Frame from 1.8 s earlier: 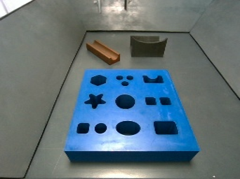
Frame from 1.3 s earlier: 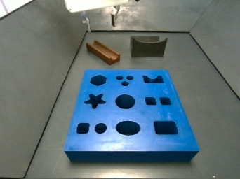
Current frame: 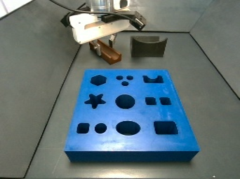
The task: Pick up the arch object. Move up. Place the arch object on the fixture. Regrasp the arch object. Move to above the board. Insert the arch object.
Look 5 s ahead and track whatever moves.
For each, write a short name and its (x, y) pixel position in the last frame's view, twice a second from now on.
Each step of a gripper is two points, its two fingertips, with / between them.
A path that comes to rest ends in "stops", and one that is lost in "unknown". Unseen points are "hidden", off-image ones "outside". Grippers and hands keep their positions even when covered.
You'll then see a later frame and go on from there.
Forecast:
brown arch block: (105, 51) (105, 51) (106, 51) (106, 46) (106, 37) (105, 24) (107, 17) (111, 13) (124, 17) (137, 18) (149, 7)
gripper: (112, 50)/(101, 55) (111, 51)/(103, 54) (111, 51)/(103, 54) (112, 47)/(103, 51) (111, 37)/(103, 40) (111, 24)/(102, 27) (111, 7)/(101, 9) (118, 13)/(107, 16) (131, 19)/(119, 20) (143, 21)/(131, 22) (154, 5)/(143, 6)

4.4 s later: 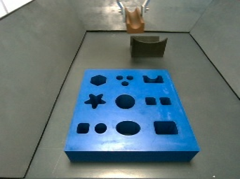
brown arch block: (135, 20) (148, 8) (153, 3) (151, 4) (151, 12) (150, 27) (150, 36) stops
gripper: (141, 21)/(130, 22) (153, 8)/(141, 9) (159, 5)/(147, 6) (159, 4)/(147, 5) (157, 11)/(146, 11) (155, 30)/(145, 30) (156, 38)/(146, 38) (163, 36)/(140, 35) (167, 20)/(142, 20) (171, 6)/(145, 6) outside

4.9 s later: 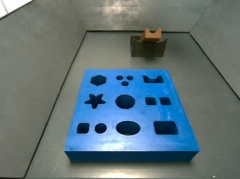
brown arch block: (150, 37) (150, 37) (150, 37) (150, 37) (150, 37) (150, 37) (150, 37) (150, 37) (150, 37) (149, 36) (147, 20)
gripper: outside outside outside outside outside outside outside (168, 13)/(142, 12) (164, 30)/(140, 30) (156, 35)/(146, 35) (155, 19)/(144, 18)

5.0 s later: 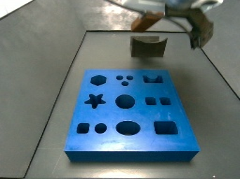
brown arch block: (147, 20) (143, 6) (137, 1) (128, 2) (119, 4) (116, 8) (120, 9) (127, 10) (142, 10) (156, 10) (164, 11)
gripper: (155, 19)/(144, 18) outside outside outside outside outside outside outside outside outside outside

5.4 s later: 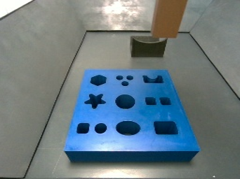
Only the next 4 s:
brown arch block: (170, 12) (174, 19) (172, 26) (170, 31) (169, 35) (167, 42) (164, 51) (162, 59) (160, 64)
gripper: outside outside (187, 2)/(167, 1) (185, 9)/(166, 8) (183, 17)/(164, 16) (179, 29)/(162, 28) (176, 38)/(159, 37) (173, 46)/(157, 45) (171, 52)/(155, 51)

